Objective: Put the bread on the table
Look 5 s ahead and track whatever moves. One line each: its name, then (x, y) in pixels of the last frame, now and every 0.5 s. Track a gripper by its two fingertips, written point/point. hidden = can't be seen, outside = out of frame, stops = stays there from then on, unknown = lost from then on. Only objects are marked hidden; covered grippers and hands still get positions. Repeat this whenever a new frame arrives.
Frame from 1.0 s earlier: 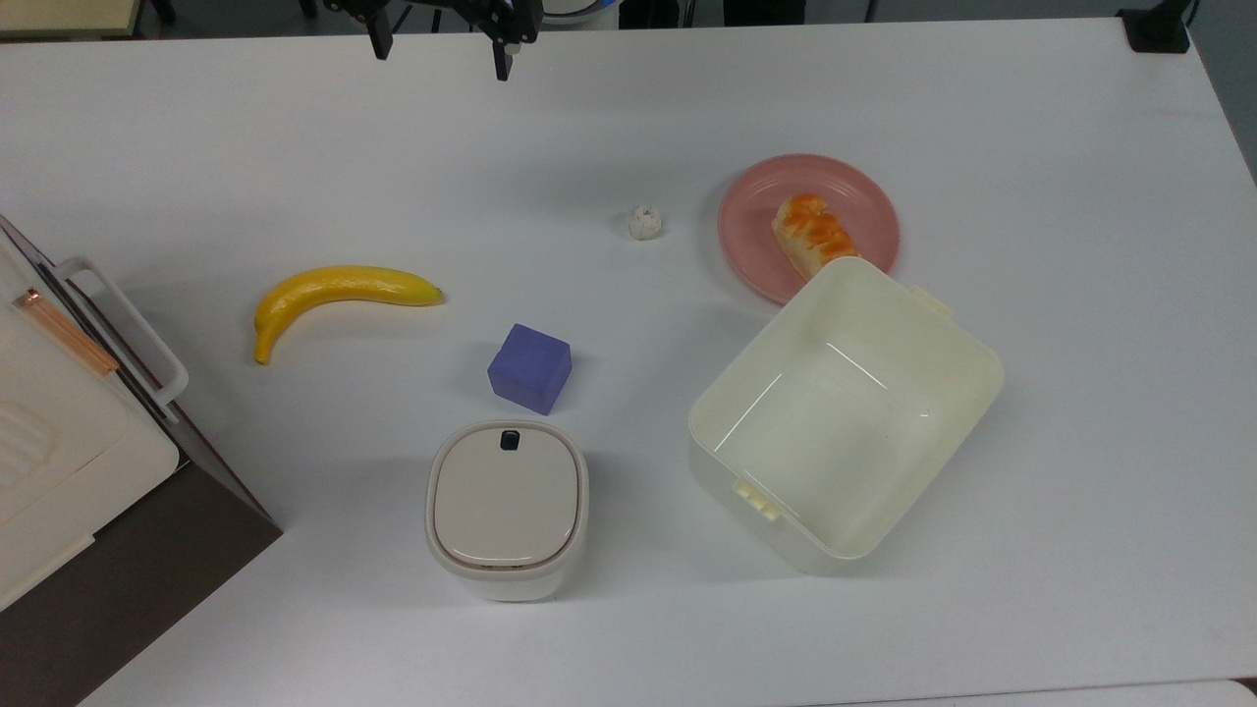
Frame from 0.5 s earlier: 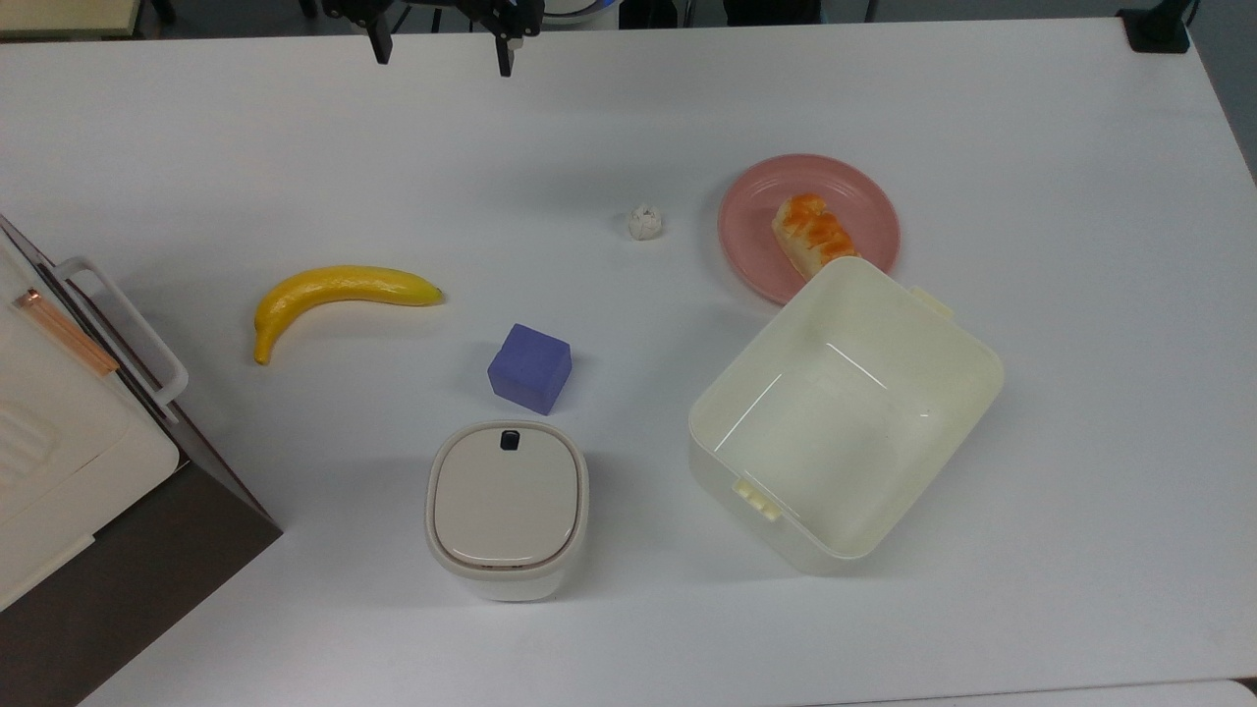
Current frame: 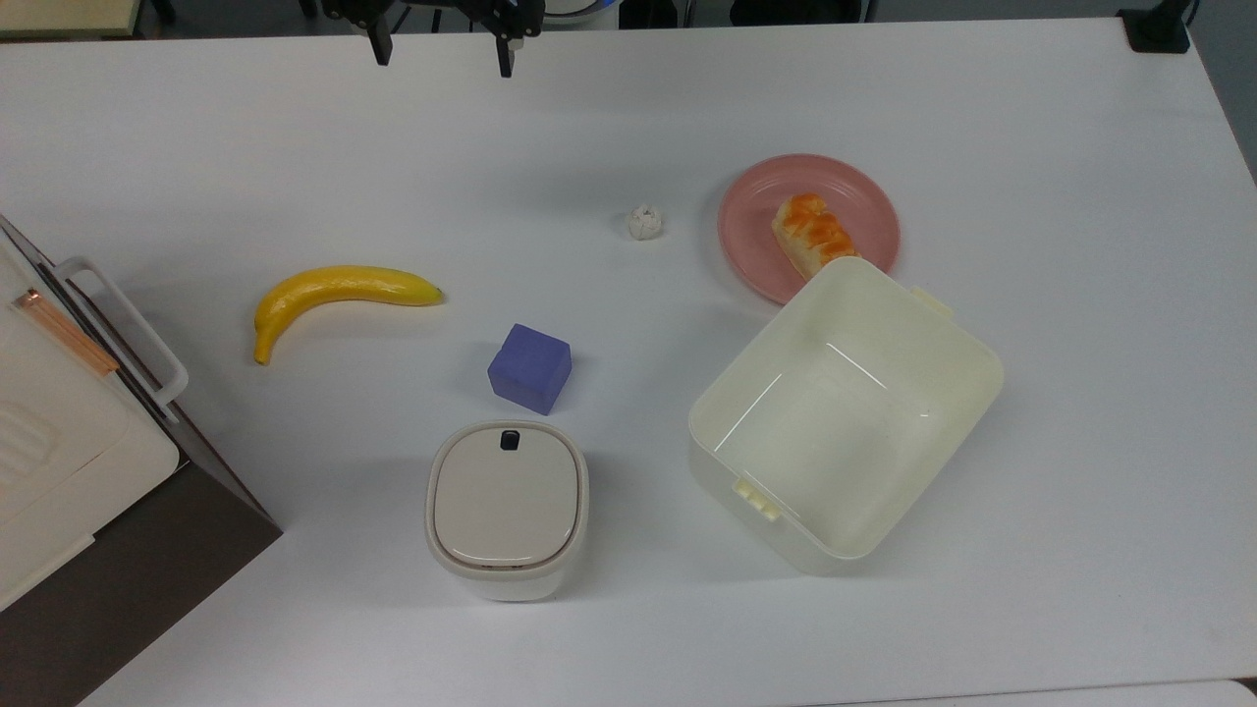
bread roll: (817, 238) (817, 238) (817, 238) (817, 238) (817, 238) (817, 238) (817, 238) (817, 238) (817, 240) (777, 237) (718, 164)
pink plate: (809, 232) (809, 232) (809, 232) (809, 232) (809, 232) (809, 232) (809, 232) (809, 232) (809, 232) (782, 236) (782, 236)
gripper: (391, 56)/(502, 67) (391, 57)/(502, 69) (401, 65)/(512, 74) (472, 101)/(576, 104) (593, 113)/(672, 100) (670, 120)/(734, 103) (756, 173)/(830, 168) (794, 209)/(862, 205) (794, 228)/(839, 226) (772, 227)/(778, 225) (735, 139)/(739, 135)

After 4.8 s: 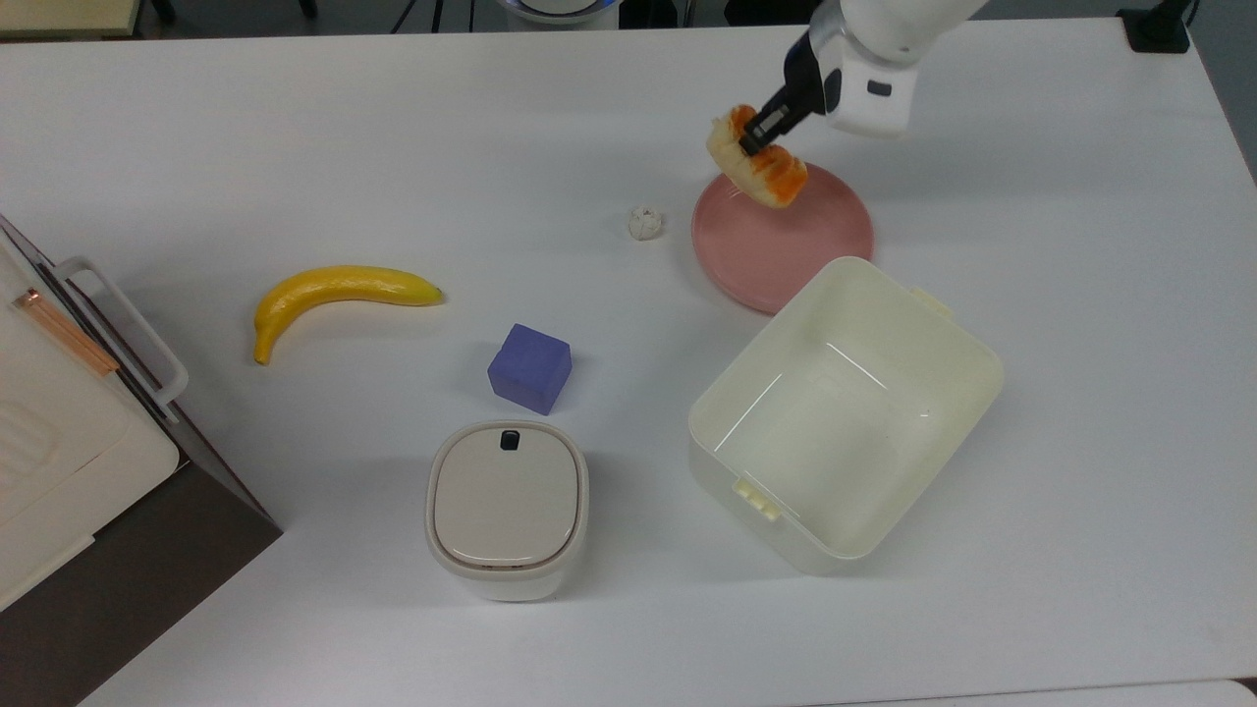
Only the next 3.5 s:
bread roll: (756, 157) (633, 179) (561, 212) (554, 220) stops
gripper: (749, 151)/(755, 146) (629, 165)/(635, 162) (552, 201)/(559, 198) (527, 215)/(577, 196) (500, 195)/(592, 182) (380, 147)/(488, 164) (354, 52)/(466, 69) (400, 67)/(507, 82)

